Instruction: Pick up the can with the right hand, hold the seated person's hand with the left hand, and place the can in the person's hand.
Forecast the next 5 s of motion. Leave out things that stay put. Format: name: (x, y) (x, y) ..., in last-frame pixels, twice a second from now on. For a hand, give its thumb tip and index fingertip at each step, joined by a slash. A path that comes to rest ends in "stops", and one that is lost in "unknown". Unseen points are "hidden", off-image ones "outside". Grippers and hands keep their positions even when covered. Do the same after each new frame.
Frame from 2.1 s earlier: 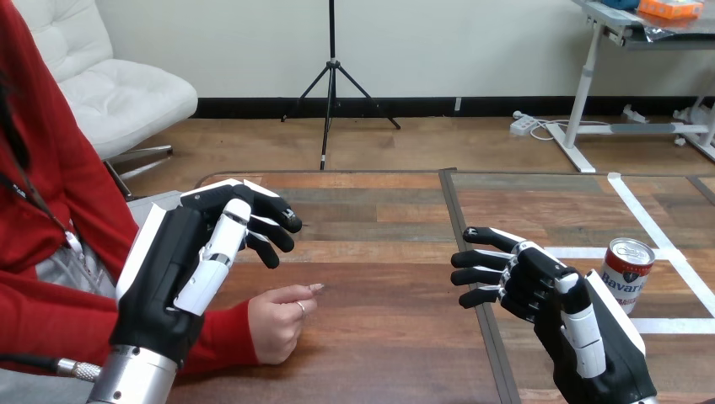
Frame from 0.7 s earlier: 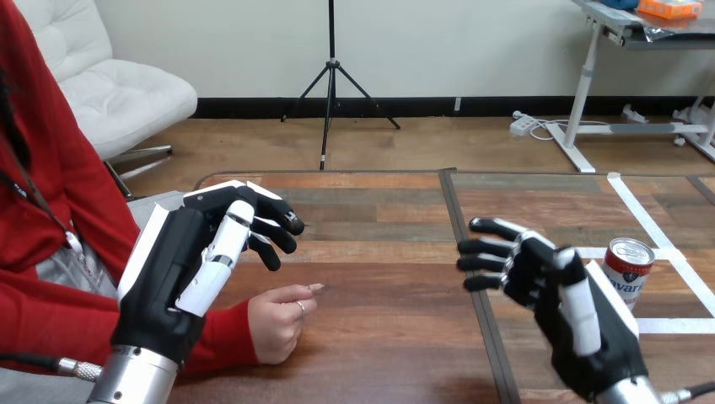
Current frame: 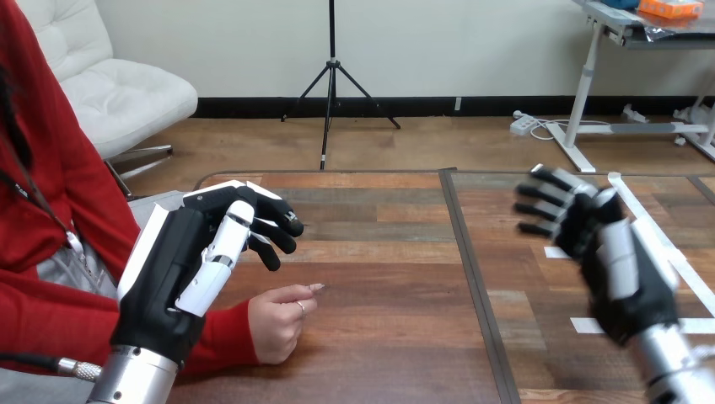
left robot hand: (245, 195)/(298, 229) (242, 195)/(296, 230) (239, 195)/(290, 230) (234, 194)/(281, 232) (237, 198)/(283, 234) (244, 202)/(283, 236) (252, 209)/(284, 237) (256, 213)/(283, 237) (257, 214)/(281, 234) (257, 216)/(278, 231) (258, 217)/(276, 229)
right robot hand: (606, 194)/(532, 171) (645, 150)/(578, 131) (646, 129)/(603, 108) (627, 142)/(622, 114) (611, 173)/(642, 137) (604, 207)/(658, 155) (602, 228)/(663, 173) (597, 248)/(654, 197) (592, 260)/(647, 211) (588, 272)/(639, 225) (584, 280)/(631, 236)

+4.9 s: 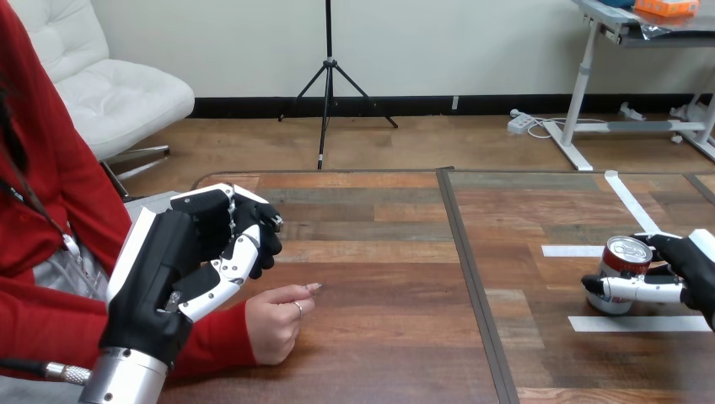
red and white beer can: (620, 276) (620, 276) (620, 276) (620, 276) (618, 278) (617, 279) (616, 281) (615, 282) (609, 281) (597, 273) (581, 257)
left robot hand: (258, 217)/(276, 229) (258, 217)/(277, 230) (257, 216)/(276, 229) (257, 215)/(275, 227) (256, 214)/(274, 226) (256, 213)/(274, 225) (256, 213)/(274, 224) (256, 212)/(274, 223) (262, 220)/(276, 229) (277, 254)/(281, 236) (292, 312)/(291, 236)
right robot hand: (584, 281)/(633, 237) (581, 276)/(623, 234) (576, 276)/(614, 235) (575, 277)/(608, 236) (579, 277)/(608, 239) (584, 278)/(609, 241) (585, 278)/(608, 242) (584, 279)/(607, 243) (579, 279)/(601, 242) (567, 272)/(586, 234) (551, 258)/(568, 217)

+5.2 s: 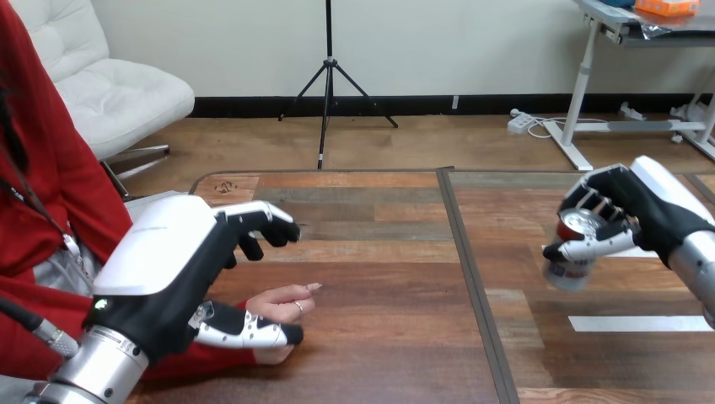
red and white beer can: (574, 250) (565, 234) stops
left robot hand: (298, 335)/(295, 235) (290, 371)/(294, 268) (290, 377)/(297, 273) (277, 376)/(281, 275) (264, 366)/(265, 266) (256, 358)/(253, 259) (249, 352)/(242, 253) (242, 360)/(236, 262) (251, 370)/(249, 270) (251, 374)/(254, 275) (244, 375)/(254, 279)
right robot hand: (545, 252)/(561, 210) (535, 238)/(550, 198) stops
human hand: (320, 287)/(313, 304) (322, 287)/(315, 304) (321, 287)/(314, 304) (320, 287)/(313, 304) (320, 287)/(314, 304) (327, 291)/(318, 309) (334, 297)/(323, 315) (342, 302)/(328, 319) (346, 306)/(332, 322) (349, 310)/(334, 324) (352, 313)/(336, 327)

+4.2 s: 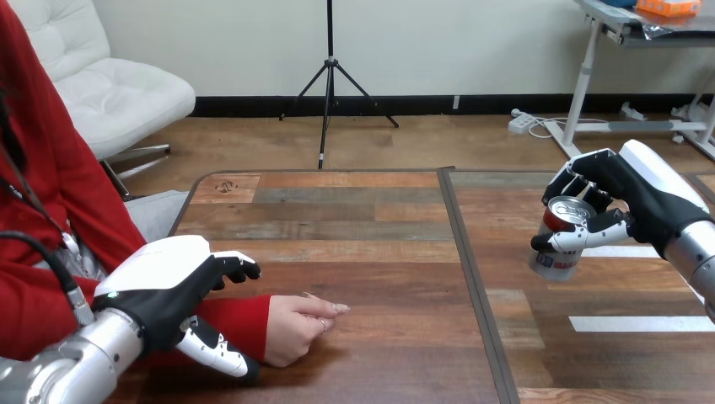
left robot hand: (255, 374)/(255, 273) (248, 374)/(254, 277) (241, 375)/(254, 280) (236, 376)/(255, 283) (234, 377)/(257, 284) (231, 379)/(260, 286) (231, 378)/(261, 287) (235, 376)/(260, 286) (238, 375)/(257, 284) stops
human hand: (347, 308)/(333, 323) (350, 311)/(335, 325) (353, 314)/(337, 328) (355, 317)/(340, 330) (358, 319)/(343, 331) (360, 321)/(346, 333) (363, 323)/(348, 334) (365, 324)/(350, 334) (365, 323)/(349, 333) (364, 320)/(349, 331) (364, 315)/(350, 327)

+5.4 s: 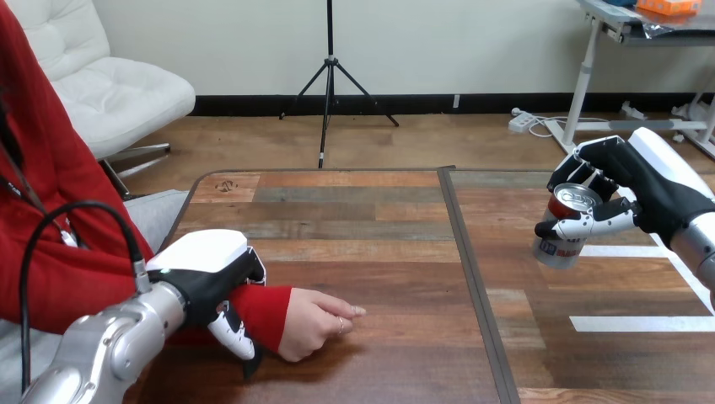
red and white beer can: (565, 227) (565, 225) (556, 221) (541, 217) (522, 215) (501, 212) (476, 214) (465, 214) stops
left robot hand: (248, 376)/(261, 288) (262, 363)/(264, 286) (275, 341)/(269, 267) (286, 312)/(274, 234) (291, 296)/(277, 216) (294, 290)/(278, 210) (297, 291)/(280, 211) (302, 294)/(286, 215) (306, 295)/(290, 217) stops
right robot hand: (536, 230)/(549, 187) (535, 229)/(549, 187) (528, 224)/(541, 182) (512, 218)/(527, 178) (493, 215)/(508, 175) (471, 212)/(486, 173) (448, 214)/(462, 175) (437, 215)/(450, 176) stops
human hand: (364, 311)/(351, 325) (370, 305)/(358, 320) (375, 273)/(366, 289) (366, 221)/(365, 239) (368, 196)/(368, 215) (381, 194)/(377, 214) (387, 202)/(381, 223) (389, 202)/(395, 231) (388, 194)/(413, 238) (385, 191)/(423, 240) (383, 195)/(427, 249)

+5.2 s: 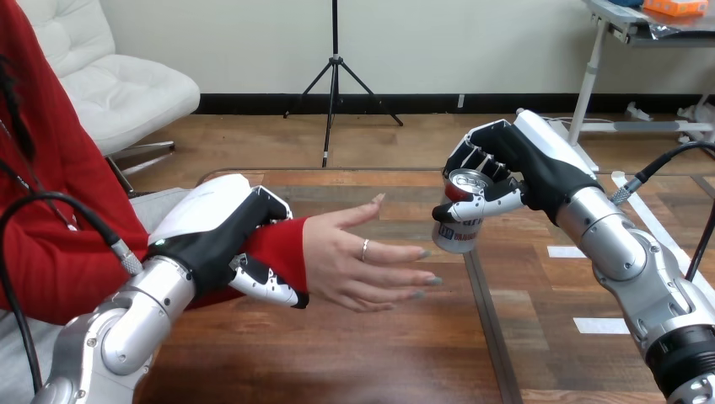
red and white beer can: (461, 211) (463, 211) (463, 211) (461, 212) (451, 214) (437, 217) (429, 220) (423, 224) (419, 226) stops
left robot hand: (304, 302)/(288, 224) (303, 306)/(288, 230) (307, 307)/(295, 231) (317, 304)/(304, 231) (329, 308)/(316, 235) (337, 314)/(325, 240) (342, 317)/(329, 244) (346, 320)/(333, 247) (349, 321)/(335, 247) stops
right robot hand: (435, 213)/(446, 174) (435, 212)/(447, 174) (435, 212)/(447, 174) (432, 213)/(445, 175) (423, 215)/(437, 177) (410, 218)/(424, 180) (401, 222)/(415, 183) (395, 226)/(407, 186) (391, 228)/(404, 188) stops
human hand: (382, 196)/(429, 252) (381, 204)/(423, 254) (384, 210)/(423, 251) (391, 208)/(431, 246) (400, 213)/(439, 249) (405, 216)/(440, 249) (401, 212)/(442, 247) (396, 206)/(444, 244) (395, 203)/(445, 243) stops

